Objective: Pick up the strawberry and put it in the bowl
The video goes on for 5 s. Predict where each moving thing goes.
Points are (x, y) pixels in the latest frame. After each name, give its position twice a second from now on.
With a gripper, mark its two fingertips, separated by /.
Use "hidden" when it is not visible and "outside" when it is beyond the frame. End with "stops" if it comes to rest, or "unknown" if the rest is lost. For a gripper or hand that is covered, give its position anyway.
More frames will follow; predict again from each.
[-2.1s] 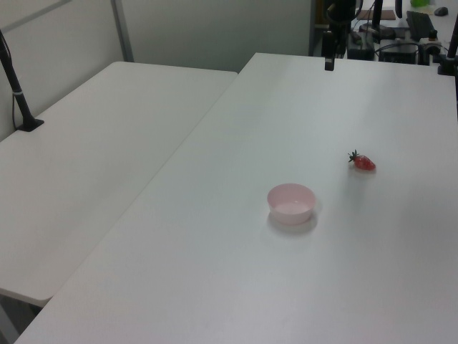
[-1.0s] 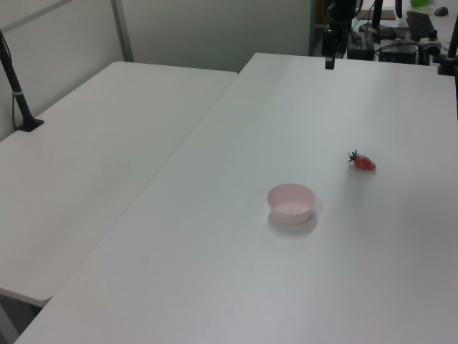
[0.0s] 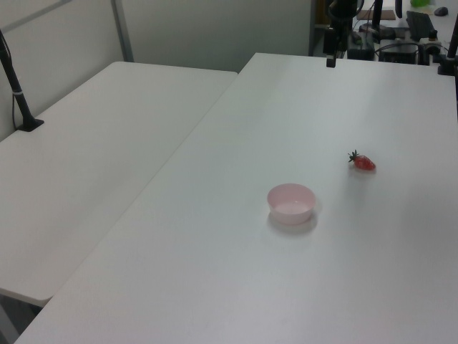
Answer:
gripper: (342, 52)/(332, 67) (342, 52)/(332, 67) (342, 52)/(332, 67) (342, 52)/(332, 67) (342, 52)/(332, 67) (343, 49)/(332, 64) (342, 46)/(332, 61) (342, 47)/(332, 62) (335, 69)/(327, 85) (348, 101)/(342, 118) (355, 142)/(352, 161)

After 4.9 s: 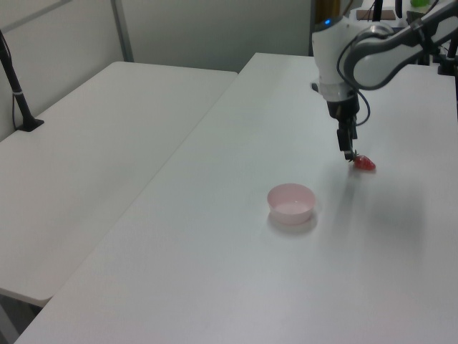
red strawberry: (363, 162) (364, 164) (365, 168) (365, 168) (372, 167) (375, 166) (375, 167) (375, 168) (374, 168) (361, 157) (324, 137)
gripper: (354, 140)/(351, 158) (361, 158)/(358, 174) (359, 164)/(357, 178) (359, 165)/(357, 176) (358, 166)/(357, 174) (361, 164)/(360, 177) (372, 156)/(374, 174) (379, 164)/(382, 180) (379, 168)/(381, 176) (368, 156)/(370, 164) (325, 137)/(325, 145)

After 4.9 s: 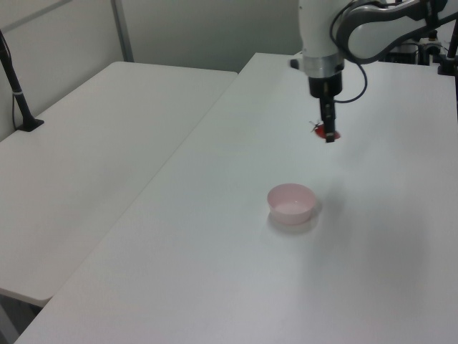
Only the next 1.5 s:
red strawberry: (326, 132) (302, 182) (284, 209) (285, 209)
gripper: (330, 134)/(331, 142) (304, 181)/(305, 192) (296, 160)/(292, 183) (327, 65)/(315, 79)

